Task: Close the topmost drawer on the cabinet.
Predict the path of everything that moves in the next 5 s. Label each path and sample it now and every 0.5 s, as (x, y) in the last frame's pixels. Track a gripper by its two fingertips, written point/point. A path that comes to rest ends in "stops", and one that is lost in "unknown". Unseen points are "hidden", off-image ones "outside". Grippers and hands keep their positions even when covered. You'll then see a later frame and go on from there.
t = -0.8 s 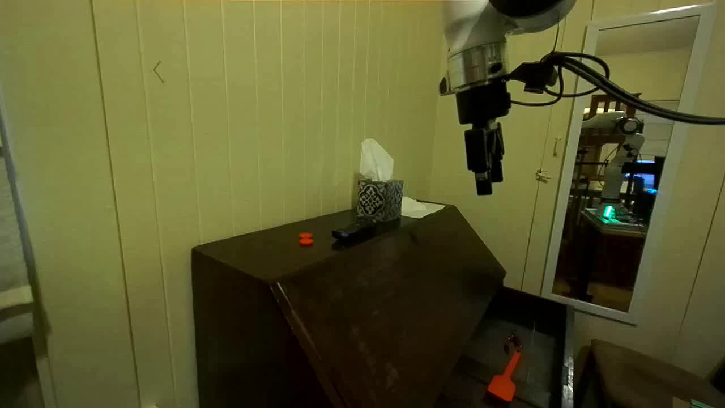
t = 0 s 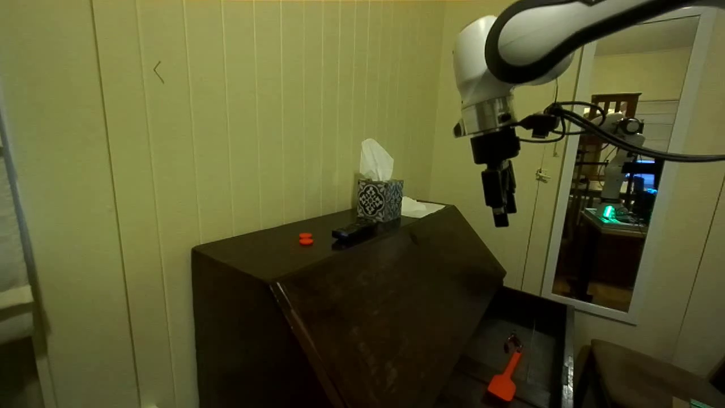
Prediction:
dark wooden drawer: (510, 365) (510, 365) (510, 365) (510, 365) (510, 365) (510, 365) (510, 365) (510, 365) (507, 364) (496, 360) (482, 355)
orange brush: (505, 380) (505, 380) (505, 380) (505, 380) (505, 380) (505, 380) (505, 380) (505, 380) (502, 378) (489, 372) (474, 365)
gripper: (510, 212)/(502, 225) (546, 263)/(547, 273) (562, 296)/(562, 311) (571, 315)/(568, 331) (563, 315)/(560, 332) (590, 347)/(587, 357) (593, 365)/(593, 365) (583, 376)/(583, 376) (578, 375)/(578, 376) (555, 358)/(555, 359) (539, 353)/(539, 354)

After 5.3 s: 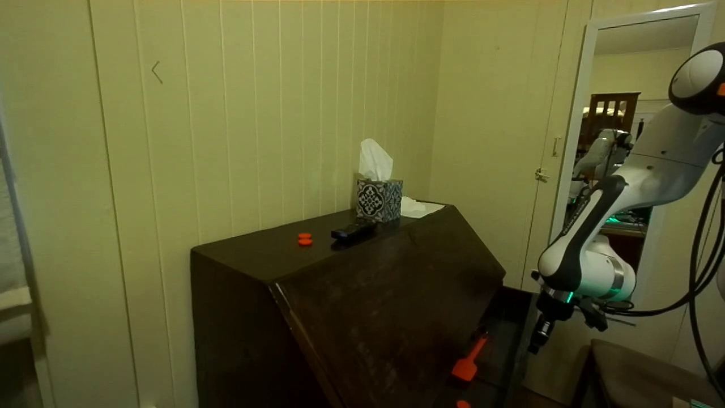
dark wooden drawer: (476, 352) (463, 348) (455, 346) (455, 346) (451, 344) (440, 340) (431, 338) stops
small orange item: (463, 405) (449, 399) (441, 396) (441, 396) (441, 396) hidden hidden hidden hidden hidden hidden
gripper: (533, 352)/(533, 352) (510, 344)/(510, 344) (508, 344)/(508, 344) (508, 344)/(508, 345) (506, 344)/(506, 344) (489, 338)/(489, 339) (479, 336)/(479, 336) (480, 335)/(480, 336) (498, 327)/(498, 327) (516, 325)/(514, 328) (514, 309)/(505, 318)

